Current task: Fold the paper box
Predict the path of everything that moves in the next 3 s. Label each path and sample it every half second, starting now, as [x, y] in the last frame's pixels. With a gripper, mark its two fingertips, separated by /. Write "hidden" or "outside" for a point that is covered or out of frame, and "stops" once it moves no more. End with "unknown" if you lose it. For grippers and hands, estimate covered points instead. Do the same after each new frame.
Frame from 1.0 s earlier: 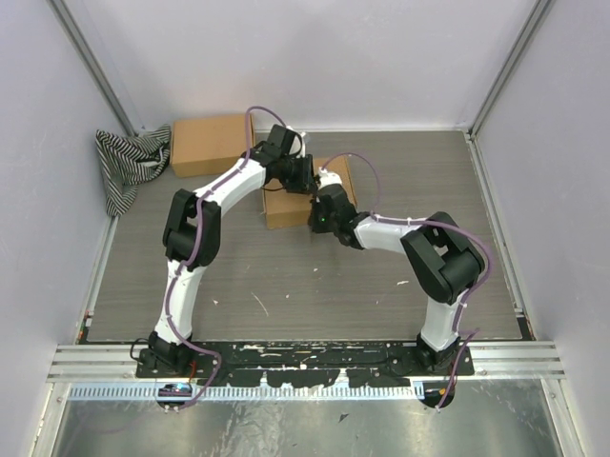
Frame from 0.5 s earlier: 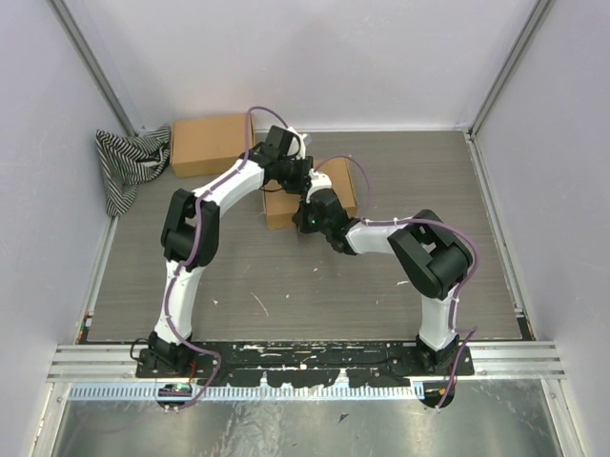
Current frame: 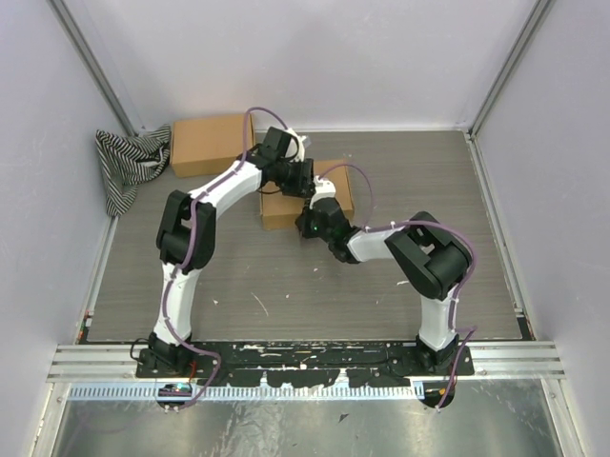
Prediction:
brown cardboard box: [306, 195] [298, 196] [304, 189] [310, 181] [295, 162] [292, 157] [292, 157]
robot's left gripper: [306, 197]/[317, 197] [266, 188]/[284, 187] [288, 199]/[304, 198] [302, 181]/[318, 179] [289, 158]/[304, 154] [283, 147]/[297, 141] [256, 150]/[283, 144]
robot's right gripper: [299, 220]/[299, 220] [323, 187]/[324, 187] [358, 221]/[360, 221] [369, 227]/[371, 227] [365, 229]/[367, 229] [358, 223]/[361, 223] [343, 203]/[377, 204]

